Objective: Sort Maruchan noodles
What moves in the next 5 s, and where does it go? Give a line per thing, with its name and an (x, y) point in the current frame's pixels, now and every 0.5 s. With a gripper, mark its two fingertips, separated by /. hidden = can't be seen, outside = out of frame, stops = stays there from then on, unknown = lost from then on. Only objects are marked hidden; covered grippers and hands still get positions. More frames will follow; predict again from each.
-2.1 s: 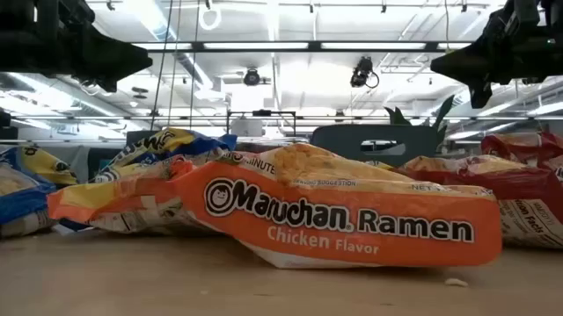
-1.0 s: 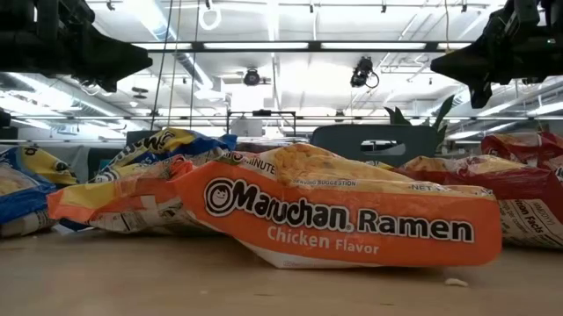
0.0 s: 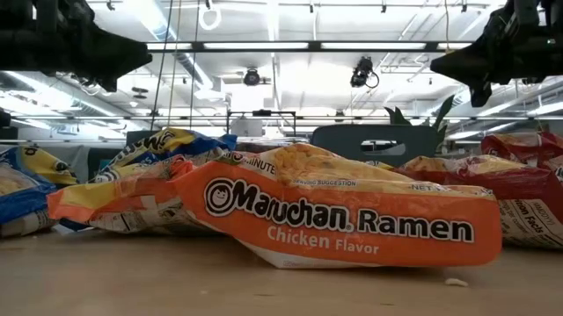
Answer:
red ramen packet: (528, 158) (528, 158) (528, 158) (528, 158) (528, 158) (527, 154) (526, 148) (495, 124) (423, 101) (364, 113) (361, 143)
robot's left gripper: (152, 58)/(147, 47) (153, 50)/(149, 34) (153, 49)/(149, 33) outside (143, 16)/outside (145, 20)/(140, 4) stops
robot's right gripper: (430, 65)/(429, 67) (430, 49)/(429, 52) (418, 48)/(418, 50) (415, 75)/(414, 78) (471, 92)/(456, 103) (497, 145)/(473, 147) (492, 161)/(490, 161) (473, 92)/(473, 92) (409, 73)/(409, 73) (352, 84)/(352, 84) (350, 124)/(350, 124)

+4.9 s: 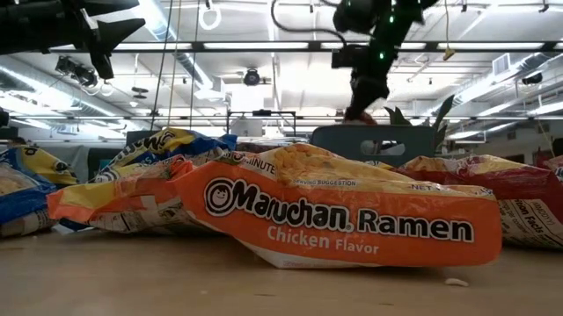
red ramen packet: (361, 140) (366, 158) hidden hidden hidden hidden hidden hidden hidden hidden hidden
red ramen packet: (556, 177) (556, 177) (556, 177) (556, 177) (556, 178) (558, 183) (515, 147) (394, 162) (394, 162) (394, 162) (400, 158)
robot's right gripper: (349, 119)/(349, 119) (356, 135)/(354, 135) (365, 76)/(361, 86) (486, 98)/(473, 109) (561, 157)/(538, 163) (525, 170)/(524, 170) (458, 99)/(458, 99) (385, 21)/(385, 21) (365, 66)/(359, 73) (336, 106)/(329, 112) (356, 150)/(347, 152)

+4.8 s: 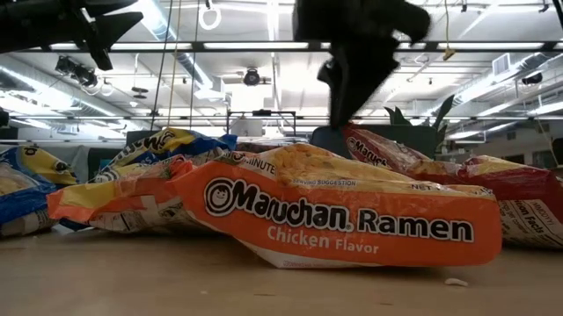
red ramen packet: (394, 162) (410, 153) (417, 132) (394, 80) (386, 108) (379, 136) (375, 153) hidden hidden hidden hidden
robot's right gripper: (342, 125)/(334, 129) (359, 151)/(358, 151) (385, 101)/(385, 101) (370, 23)/(370, 23) (358, 63)/(358, 63) (349, 119)/(349, 119) (339, 153)/(340, 153) (325, 118)/(328, 119) (330, 70)/(326, 83) (402, 77)/(393, 97) (424, 163)/(409, 169)

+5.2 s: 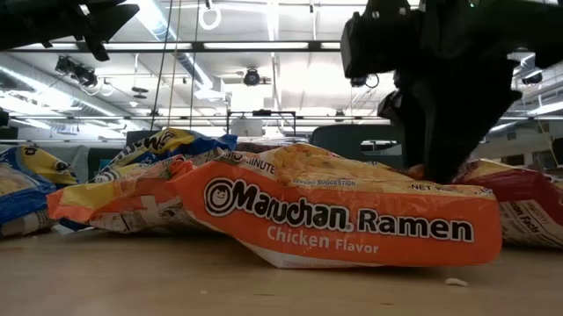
red ramen packet: (501, 203) (503, 195) (451, 147) (399, 100) (377, 113) (380, 152) stops
red ramen packet: (374, 186) (374, 186) (374, 186) (374, 186) (374, 186) (374, 186) (374, 186) (374, 186) hidden hidden (337, 140)
robot's left gripper: (140, 6)/outside (141, 10)/outside (143, 14)/outside (144, 15)/(139, 0) stops
robot's right gripper: (429, 188)/(412, 188) (425, 177)/(425, 177) (393, 59)/(393, 59) (373, 32)/(373, 32) (356, 87)/(356, 86) (371, 123)/(370, 124) (346, 65)/(344, 74) (396, 132)/(390, 144) (395, 184)/(389, 189) (385, 191)/(383, 190) (348, 115)/(348, 115)

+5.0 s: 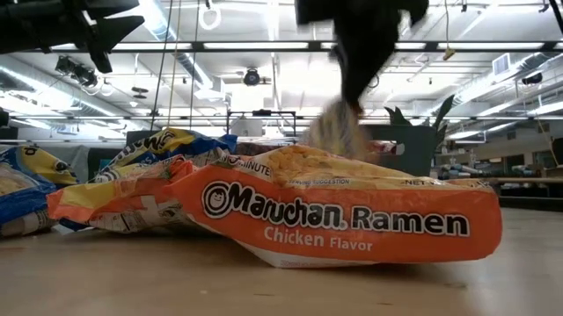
red ramen packet: (337, 140) (318, 62) (340, 123) hidden hidden hidden hidden hidden hidden hidden hidden
blue and yellow ramen packet: (158, 172) (158, 172) (158, 172) (158, 172) (158, 172) (158, 172) (158, 172) (158, 172) (158, 174) (158, 176) (162, 158)
robot's left gripper: (145, 19)/(140, 3) (145, 19)/(140, 3) (145, 20)/(140, 4) (145, 20)/(140, 4) (142, 13)/outside (151, 14)/outside (177, 50)/(175, 29) (162, 58)/(166, 35) (198, 107)/(198, 95) (184, 155)/(179, 154) (167, 103)/(167, 103)
robot's right gripper: (348, 115)/(348, 115) (325, 37)/(325, 37) (344, 98)/(344, 98) (370, 114)/(371, 111) (363, 68)/(363, 69) (364, 60)/(364, 62) (378, 67)/(378, 68) stops

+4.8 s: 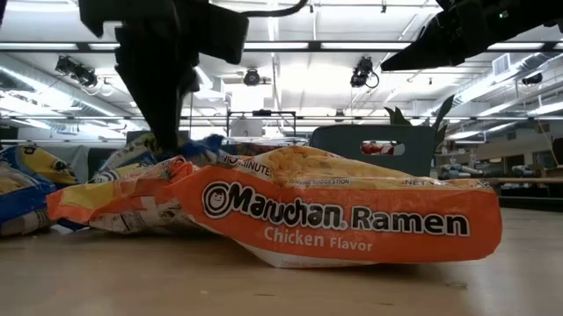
blue and yellow ramen packet: (155, 170) (172, 140) (179, 131) (159, 161) hidden hidden hidden hidden hidden hidden hidden
blue and yellow ramen packet: (26, 190) (26, 190) (26, 190) (26, 190) (26, 190) (26, 190) (26, 190) (26, 190) (26, 190) (30, 192) (37, 195)
blue and yellow ramen packet: hidden hidden hidden hidden hidden hidden hidden hidden hidden (7, 83) (69, 58)
robot's left gripper: (173, 149)/(172, 149) (159, 62)/(159, 61) (185, 107)/(185, 107) (161, 152)/(161, 152) (171, 134)/(178, 133) (120, 97)/(118, 88) outside outside outside outside outside

